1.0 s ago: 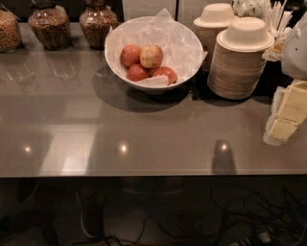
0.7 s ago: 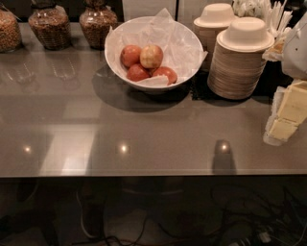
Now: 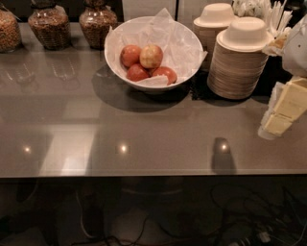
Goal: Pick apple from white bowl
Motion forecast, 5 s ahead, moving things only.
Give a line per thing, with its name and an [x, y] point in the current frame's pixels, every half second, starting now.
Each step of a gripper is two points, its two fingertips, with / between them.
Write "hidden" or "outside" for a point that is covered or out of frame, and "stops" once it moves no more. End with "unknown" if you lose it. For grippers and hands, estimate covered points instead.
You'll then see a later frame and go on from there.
robot gripper: [266, 135]/[263, 50] [234, 106]/[247, 24] [203, 82]/[222, 6] [178, 75]/[192, 4] [158, 71]/[169, 3] [156, 73]/[169, 8] [153, 74]/[168, 13] [152, 73]/[162, 23] [150, 69]/[157, 36] [149, 70]/[156, 38] [148, 70]/[154, 40]

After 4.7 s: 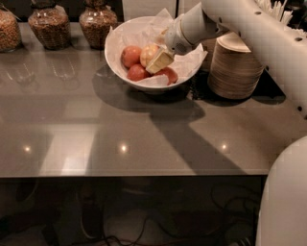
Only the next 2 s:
yellow-red apple: [151, 57] [151, 57] [151, 57] [156, 50] [168, 39]
red apple: [132, 57] [132, 56] [133, 56] [135, 58] [140, 59]
robot gripper: [149, 71]/[156, 39] [148, 70]/[153, 41] [147, 70]/[151, 42] [152, 65]/[157, 36] [164, 55]/[168, 24]

